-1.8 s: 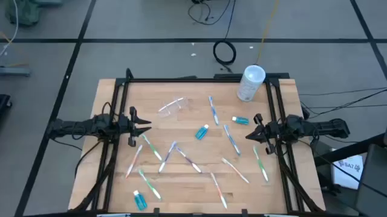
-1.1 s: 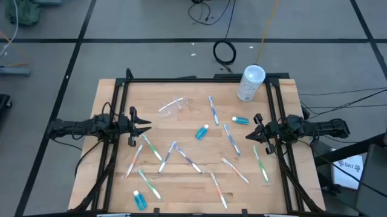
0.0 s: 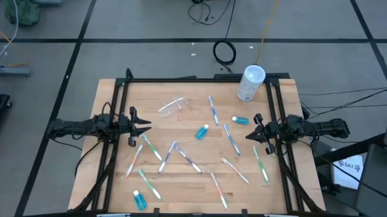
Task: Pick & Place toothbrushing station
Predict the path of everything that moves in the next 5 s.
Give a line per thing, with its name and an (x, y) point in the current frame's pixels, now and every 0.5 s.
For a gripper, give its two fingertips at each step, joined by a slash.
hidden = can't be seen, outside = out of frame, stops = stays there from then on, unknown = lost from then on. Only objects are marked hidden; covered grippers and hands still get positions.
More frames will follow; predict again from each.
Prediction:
robot's left gripper: (152, 123)/(152, 128) (151, 123)/(151, 127) (148, 120)/(147, 126) (157, 117)/(158, 122) (143, 127)/(146, 130) (137, 141)/(141, 144) (132, 151)/(136, 153) (142, 143)/(145, 146) (141, 147)/(144, 150) stops
robot's right gripper: (246, 139)/(246, 138) (246, 138)/(246, 138) (256, 116)/(256, 115) (253, 118)/(253, 118) (249, 120)/(249, 119) stops

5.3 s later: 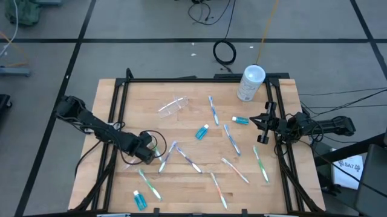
orange and white toothbrush: (137, 156) (151, 134) (165, 112) (174, 95) (165, 99) (163, 100) (162, 101) (161, 98) stops
robot's left gripper: (143, 149)/(143, 150) (165, 132)/(166, 133) (182, 105)/(182, 106) (171, 86)/(171, 87) (165, 88)/(165, 89) (162, 94)/(162, 95) (158, 95)/(162, 96) (151, 86)/(155, 87) (158, 97)/(162, 101) (160, 107)/(163, 110) (160, 108)/(163, 111)
robot's right gripper: (249, 120)/(249, 120) (249, 120)/(249, 120) (250, 119)/(250, 119) (247, 120)/(247, 120) (245, 122)/(245, 121) (245, 122)/(245, 121) (257, 114)/(258, 114) (239, 116)/(239, 116) (209, 116)/(209, 116) (206, 111)/(207, 110) (205, 109)/(208, 105)

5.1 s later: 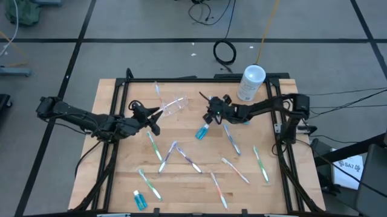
blue and white toothbrush: (213, 110) (213, 110) (208, 111) (194, 114) (189, 108) (187, 94) (182, 86) (180, 88) (179, 92) (175, 91) (174, 93)
robot's left gripper: (160, 108)/(163, 111) (160, 108)/(163, 111) (160, 108)/(163, 111) (160, 108)/(163, 111) (160, 108)/(163, 111) (159, 105)/(163, 108) (160, 105)/(163, 108) (160, 104)/(163, 108) (160, 106)/(163, 109) (161, 107)/(164, 110) (167, 118)/(169, 122)
robot's right gripper: (206, 107)/(210, 104) (208, 108)/(211, 106) (205, 109)/(206, 108) (187, 112)/(187, 112) (186, 108)/(186, 108) (183, 85)/(183, 85) (181, 79)/(181, 79) (177, 82)/(177, 82) (178, 87)/(178, 87) (185, 89)/(187, 87) (206, 109)/(208, 105)

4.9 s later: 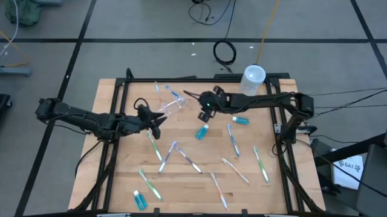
robot's left gripper: (165, 114)/(167, 117) (177, 129)/(177, 133) (186, 139)/(187, 144) (148, 185)/(151, 188) (132, 203)/(137, 204) (132, 195)/(137, 196) (128, 191)/(133, 192) (125, 187)/(133, 189) (127, 187)/(137, 188) (132, 188)/(139, 188) (139, 183)/(143, 184)
robot's right gripper: (203, 105)/(205, 101) (220, 113)/(223, 109) (224, 109)/(226, 106) (223, 111)/(226, 108) (222, 118)/(224, 115) (222, 126)/(223, 122) stops

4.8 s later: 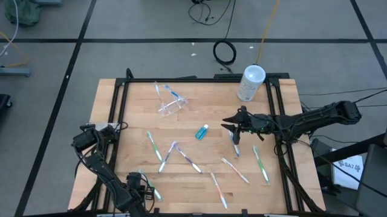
small teal mouthwash bottle: hidden hidden (167, 124) (167, 104) (172, 98) (184, 96) (182, 84) (174, 91) (172, 96) (174, 101) (174, 101)
robot's left gripper: (136, 186)/(140, 187) (148, 170)/(152, 171) (165, 123)/(169, 126) (165, 96)/(170, 96) (170, 93)/(174, 93) (184, 87)/(188, 89) (184, 73)/(188, 76) (175, 85)/(178, 87) (171, 90)/(174, 91) (173, 95)/(176, 96) (173, 95)/(176, 96)

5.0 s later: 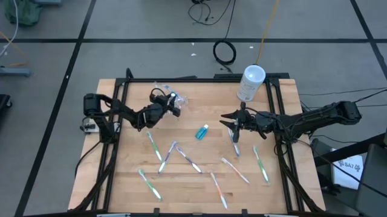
green and white toothbrush: (155, 146) (155, 146) (155, 146) (155, 146) (155, 146) (155, 146) (155, 146) (155, 146) (153, 144) (153, 136) (154, 119)
robot's left gripper: (173, 95)/(176, 96) (172, 93)/(176, 95) (172, 92)/(177, 95) (173, 88)/(178, 91) (185, 119)/(186, 123) (178, 134)/(179, 137) (161, 147)/(163, 148) (147, 140)/(151, 141) (148, 137)/(153, 138) (150, 134)/(150, 134) (160, 120)/(160, 120)

